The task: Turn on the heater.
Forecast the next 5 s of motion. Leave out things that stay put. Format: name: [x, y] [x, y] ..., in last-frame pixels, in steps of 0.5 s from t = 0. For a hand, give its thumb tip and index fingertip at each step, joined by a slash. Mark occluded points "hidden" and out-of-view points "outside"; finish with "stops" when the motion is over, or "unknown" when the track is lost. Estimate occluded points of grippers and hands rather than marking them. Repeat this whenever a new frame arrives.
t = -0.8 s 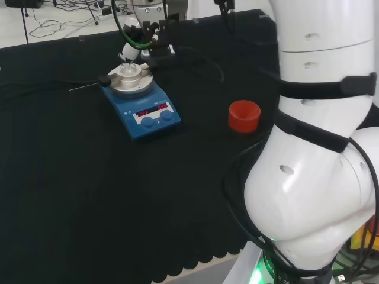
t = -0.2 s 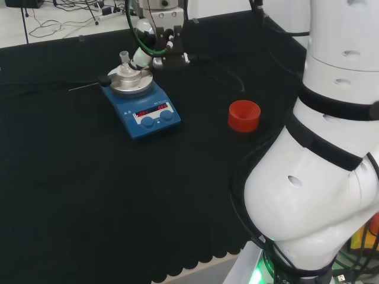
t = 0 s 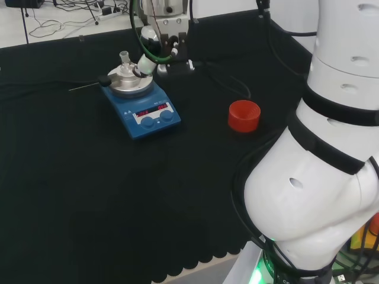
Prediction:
robot hand: [137, 73]/[149, 73] [144, 91]/[153, 87] [144, 104]/[148, 96] [146, 113]/[144, 103] [150, 119]/[142, 108] [154, 121]/[143, 113] [156, 122]/[146, 116] [157, 124]/[147, 118] stops

